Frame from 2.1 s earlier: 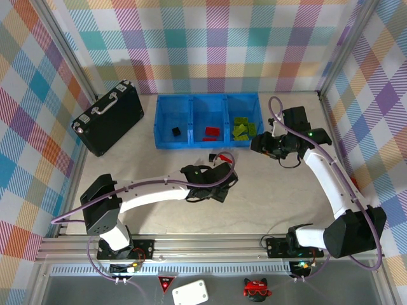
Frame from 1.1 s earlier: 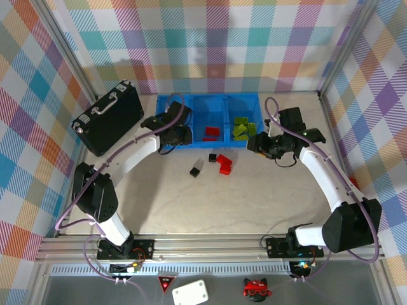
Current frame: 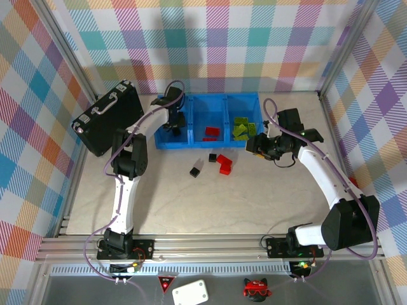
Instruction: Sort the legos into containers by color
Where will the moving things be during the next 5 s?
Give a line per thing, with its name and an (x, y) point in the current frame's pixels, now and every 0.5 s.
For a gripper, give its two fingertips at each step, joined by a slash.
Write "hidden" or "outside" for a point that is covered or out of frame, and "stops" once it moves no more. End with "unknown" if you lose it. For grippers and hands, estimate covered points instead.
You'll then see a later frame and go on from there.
red lego brick: (225, 169) (225, 169) (225, 169) (225, 169) (225, 169) (225, 169) (223, 169) (223, 163) (212, 147) (203, 134) (202, 132)
robot's left gripper: (170, 125)/(179, 124) (168, 122)/(178, 121) (164, 141)/(175, 139) (166, 149)/(177, 148) (160, 154)/(171, 156) (160, 154)/(171, 156) (159, 153)/(171, 156) (160, 155)/(171, 157) (165, 164)/(176, 164) (165, 169)/(176, 167) (165, 169)/(176, 168)
robot's right gripper: (246, 149)/(253, 153) (243, 152)/(251, 155) (230, 164)/(240, 165) (220, 166)/(235, 167) (218, 166)/(233, 169) (218, 167)/(231, 168) (219, 166)/(229, 168) (220, 163)/(229, 163) (208, 138)/(217, 138) (199, 129)/(207, 129) (198, 131)/(206, 132)

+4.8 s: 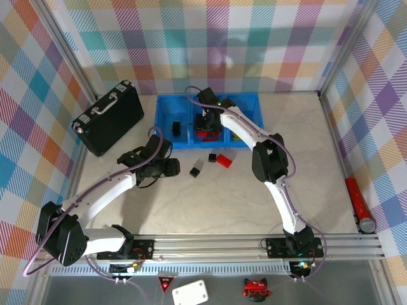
long red lego brick: (224, 161) (224, 161) (224, 161) (224, 161) (224, 161) (224, 161) (224, 161) (224, 161) hidden (221, 148) (212, 134)
robot's left gripper: (165, 169)/(176, 168) (165, 169)/(176, 168) (165, 170)/(177, 169) (170, 169)/(181, 169) (181, 168)/(192, 168) (183, 167)/(194, 167) (183, 167)/(194, 167) (183, 167)/(193, 167) (182, 165)/(193, 165) (177, 171)/(187, 170) (172, 171)/(183, 170)
robot's right gripper: (198, 129)/(206, 129) (197, 132)/(207, 133) (198, 128)/(209, 128) (208, 132)/(219, 133) (220, 154)/(231, 153) (222, 162)/(233, 160) (220, 162)/(230, 157) (220, 165)/(230, 160) (224, 167)/(230, 164) (225, 164)/(231, 162) (208, 138)/(214, 137)

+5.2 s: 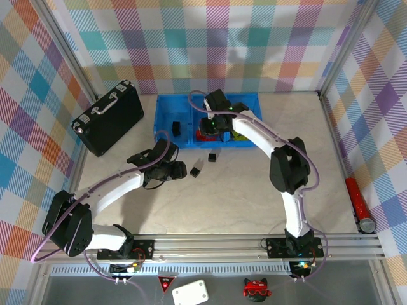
robot's left gripper: (172, 173)/(182, 171) (170, 173)/(181, 171) (168, 174)/(179, 172) (170, 173)/(180, 171) (182, 167)/(194, 167) (189, 167)/(201, 169) (190, 167)/(201, 173) (191, 169)/(200, 174) (192, 169)/(198, 173) (188, 161)/(194, 164) (169, 140)/(176, 142)
robot's right gripper: (203, 131)/(210, 130) (198, 126)/(204, 125) (199, 127)/(207, 126) (201, 120)/(211, 119) (215, 133)/(226, 132) (232, 146)/(243, 145) (234, 148)/(246, 147) stops

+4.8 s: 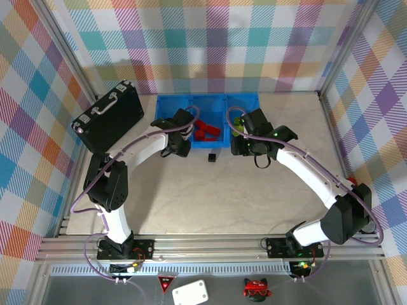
black lego brick: hidden hidden (177, 134) (182, 137) (185, 138) hidden hidden hidden (185, 138) (185, 138) hidden
robot's left gripper: (177, 149)/(183, 151) (170, 129)/(177, 130) (172, 133)/(179, 133) (176, 138)/(184, 137) (174, 136)/(183, 135) (180, 139)/(191, 137) (196, 145)/(208, 145) (203, 150)/(218, 151) (207, 156)/(216, 157) (209, 155)/(215, 156) (202, 137)/(208, 137)
robot's right gripper: (235, 148)/(246, 147) (235, 147)/(247, 147) (236, 148)/(248, 147) (234, 149)/(245, 149) (225, 153)/(236, 153) (223, 154)/(234, 154) (238, 149)/(249, 150) (243, 150)/(255, 152) stops

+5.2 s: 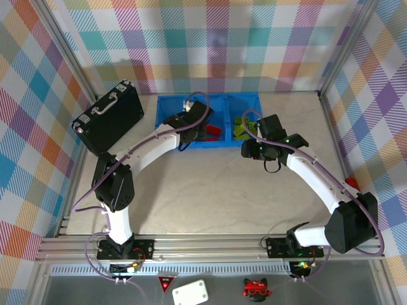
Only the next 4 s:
robot's left gripper: (190, 129)/(196, 129) (169, 120)/(175, 119) (168, 130)/(176, 130) (163, 123)/(175, 123) (134, 132)/(157, 127) (118, 161)/(140, 155) (123, 155)/(144, 151) (130, 151)/(151, 149) (130, 151)/(151, 149)
robot's right gripper: (245, 151)/(257, 152) (246, 152)/(257, 153) (247, 153)/(258, 154) (246, 149)/(263, 150) (261, 139)/(284, 142) (272, 148)/(295, 149) (270, 148)/(292, 149) (268, 148)/(289, 147) (269, 147)/(289, 146)

